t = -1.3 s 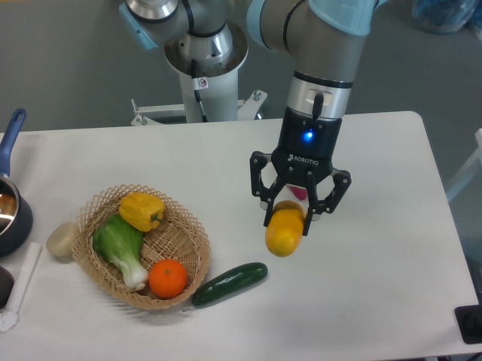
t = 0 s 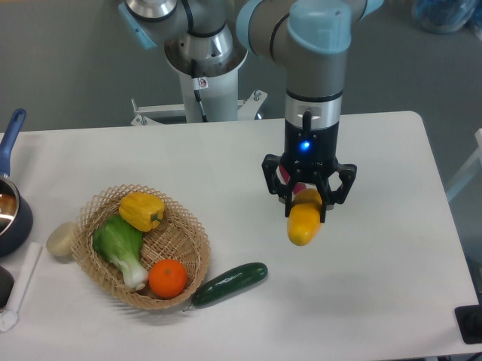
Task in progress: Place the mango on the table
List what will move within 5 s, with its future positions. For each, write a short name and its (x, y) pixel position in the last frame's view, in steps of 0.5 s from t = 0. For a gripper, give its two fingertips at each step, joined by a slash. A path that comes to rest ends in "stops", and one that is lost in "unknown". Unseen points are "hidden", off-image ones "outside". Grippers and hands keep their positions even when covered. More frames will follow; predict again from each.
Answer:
yellow mango: (305, 217) (307, 235) (308, 252) (304, 252) (299, 252) (296, 249) (297, 248) (296, 252) (295, 256) stops
gripper: (305, 217)/(304, 217) (320, 216)/(316, 215) (312, 254)/(309, 253) (312, 255)/(308, 253) (300, 254)/(296, 252) (301, 253)/(286, 245) (307, 252)/(287, 242) (321, 254)/(284, 235) (343, 244)/(300, 226) (402, 205)/(346, 195) (433, 154)/(380, 142)

